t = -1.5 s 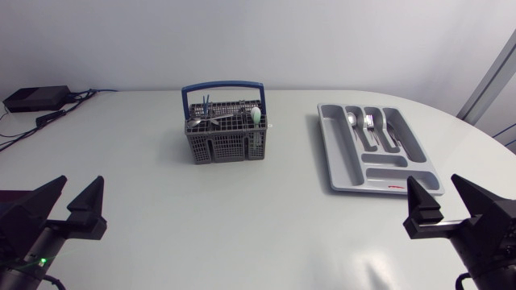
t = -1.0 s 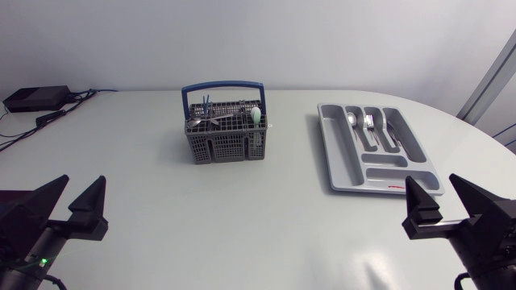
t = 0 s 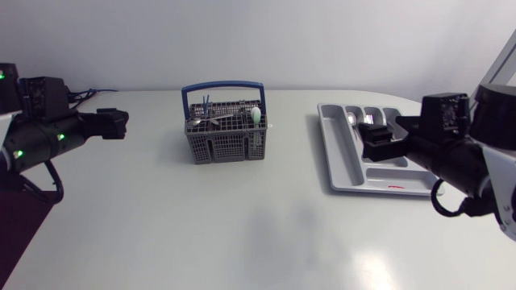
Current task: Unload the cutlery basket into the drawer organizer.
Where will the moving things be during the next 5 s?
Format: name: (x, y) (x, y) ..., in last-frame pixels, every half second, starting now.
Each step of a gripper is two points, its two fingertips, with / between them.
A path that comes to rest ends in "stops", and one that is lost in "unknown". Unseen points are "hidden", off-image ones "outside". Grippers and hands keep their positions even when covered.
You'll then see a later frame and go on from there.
gray cutlery basket with blue handle: (227, 128) (227, 128) (227, 128) (226, 128) (225, 129) (227, 140) (225, 160) (231, 164) (236, 168) (241, 172) (241, 172)
small metal spoon: (218, 134) (218, 134) (218, 134) (217, 134) (216, 135) (217, 147) (213, 169) (218, 173) (223, 177) (227, 180) (227, 180)
small metal spoon: (210, 119) (210, 119) (210, 119) (209, 120) (208, 120) (210, 132) (206, 152) (211, 156) (216, 160) (220, 164) (220, 164)
mint green plastic spoon: (256, 126) (256, 126) (256, 126) (256, 126) (255, 127) (260, 139) (260, 162) (267, 168) (273, 173) (278, 178) (278, 178)
robot's left gripper: (99, 122)/(137, 122) (145, 129)/(170, 138) (164, 131)/(182, 142) (177, 138)/(191, 147) (188, 140)/(198, 148) (187, 153)/(197, 162) (181, 172)/(190, 184) (181, 177)/(190, 191) (183, 177)/(191, 193) (190, 181)/(197, 198) (166, 162)/(176, 184)
robot's right gripper: (356, 127)/(396, 121) (301, 125)/(331, 106) (266, 103)/(287, 88) (256, 96)/(266, 89) (253, 102)/(257, 99) (258, 114)/(262, 111) (262, 134)/(266, 132) (269, 163)/(284, 151) (283, 154)/(313, 127) (291, 170)/(319, 141) (296, 186)/(322, 155)

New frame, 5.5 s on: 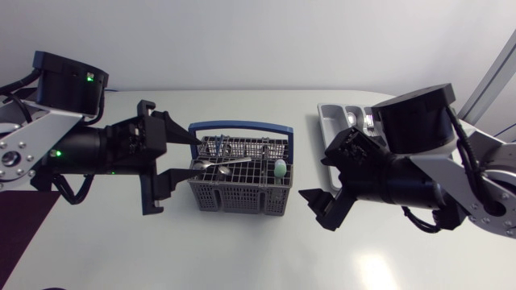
small metal spoon: (227, 180) (227, 180) (227, 180) (227, 180) (227, 180) hidden hidden (222, 167) (219, 157) (210, 143) (243, 153)
robot's left gripper: (202, 150)/(205, 184) (221, 166)/(210, 197) (226, 167)/(216, 189) (228, 167)/(223, 177) (228, 169)/(226, 174) (229, 168)/(228, 171) (226, 168)/(225, 171) (219, 159)/(218, 162) (211, 149)/(210, 152) (196, 130)/(196, 134) (217, 132)/(218, 136)
robot's right gripper: (299, 196)/(323, 164) (302, 199)/(325, 167) (305, 195)/(328, 164) (307, 199)/(329, 169) (307, 200)/(329, 171) (309, 204)/(331, 174) (308, 203)/(330, 173) (308, 207)/(330, 174) (290, 229)/(308, 188) (287, 223)/(307, 182) (291, 193)/(321, 147)

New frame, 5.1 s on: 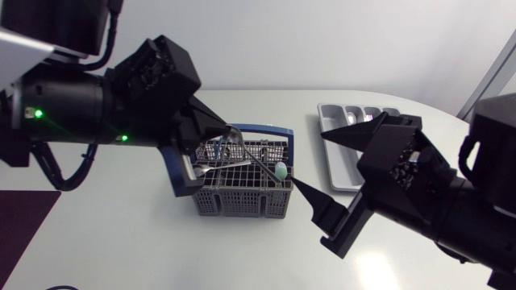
small metal spoon: (252, 155) (285, 138) (291, 146) (292, 147) (298, 149) (323, 154) (365, 162) (394, 165) (401, 166) (395, 177) (393, 182)
robot's left gripper: (227, 137)/(229, 140) (257, 128)/(260, 129) (266, 138)/(269, 139) (267, 139)/(269, 140) (268, 140)/(271, 142) (247, 104)/(271, 115) (245, 85)/(267, 113) (258, 138)/(268, 175) (266, 160)/(272, 196) (269, 167)/(274, 201) (270, 170)/(275, 203)
robot's right gripper: (289, 182)/(322, 136) (289, 167)/(319, 129) (284, 160)/(298, 140) (289, 152)/(296, 143) (290, 150)/(291, 149) (300, 156)/(300, 155) (373, 164)/(374, 163) (396, 170)/(396, 169) (401, 173)/(401, 173) (394, 180)/(394, 178) (398, 183)/(397, 163)

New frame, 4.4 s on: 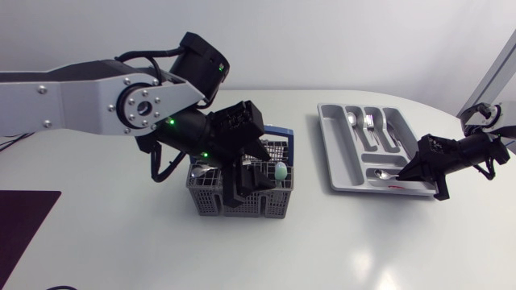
robot's left gripper: (269, 166)/(274, 200) (269, 171)/(274, 204) (276, 176)/(280, 205) (278, 178)/(281, 202) (259, 149)/(268, 177) (261, 164)/(269, 191) (253, 179)/(260, 207) (245, 180)/(252, 207) (241, 177)/(248, 204) (239, 172)/(246, 199) (238, 171)/(245, 197)
robot's right gripper: (395, 181)/(395, 181) (396, 181)/(395, 167) (394, 199)/(394, 167) (390, 213)/(390, 180) (388, 217)/(389, 182) (353, 209)/(355, 174) (304, 192)/(308, 168) (282, 182)/(286, 170) (284, 182)/(288, 172) (286, 179)/(289, 169) (282, 177)/(286, 168)

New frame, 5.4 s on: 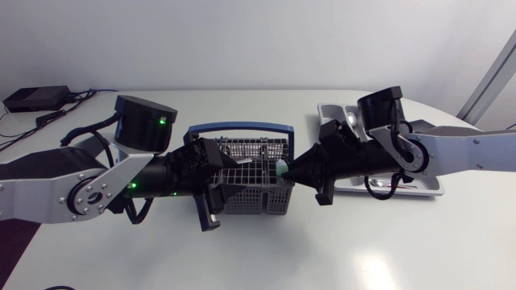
small metal spoon: (221, 165) (221, 165) (221, 165) (221, 165) (221, 165) (221, 164) (221, 164) (221, 164) (221, 164) (223, 183) (214, 251)
mint green plastic spoon: (280, 177) (280, 177) (280, 177) (280, 177) (280, 177) (281, 176) (280, 176) (279, 175) (280, 170) (282, 165) (284, 166)
robot's right gripper: (281, 178)/(283, 171) (282, 176)/(283, 173) (284, 171)/(285, 168) (284, 167)/(287, 158) (283, 158)/(288, 147) (282, 162)/(289, 153) (277, 168)/(281, 163) (280, 170)/(281, 169) (281, 164)/(281, 164) (283, 158)/(284, 158) (286, 160)/(286, 160)

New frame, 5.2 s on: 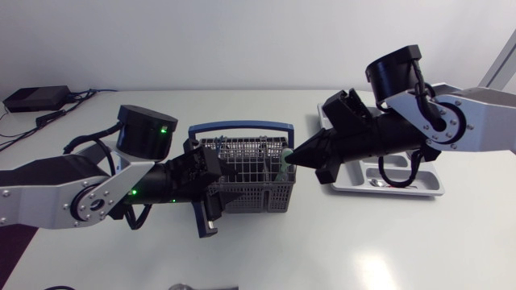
mint green plastic spoon: (284, 167) (283, 172) (284, 171) (288, 162) (306, 144) (358, 127) (399, 142) (404, 164) (401, 180) stops
robot's left gripper: (237, 179)/(243, 206) (247, 170)/(255, 196) (254, 177)/(257, 183) (257, 175)/(259, 179) (256, 175)/(259, 178) (246, 166)/(254, 178) (227, 207)/(230, 238) (222, 239)/(217, 277) (218, 247)/(211, 284) (212, 253)/outside (200, 287)/outside
robot's right gripper: (285, 161)/(286, 160) (285, 166)/(285, 166) (285, 166)/(285, 165) (288, 156)/(289, 156) (306, 137)/(306, 136) (364, 120)/(364, 120) (400, 135)/(400, 135) (403, 159)/(404, 159) (387, 177)/(392, 174) (375, 184)/(399, 168) (379, 170)/(407, 151)

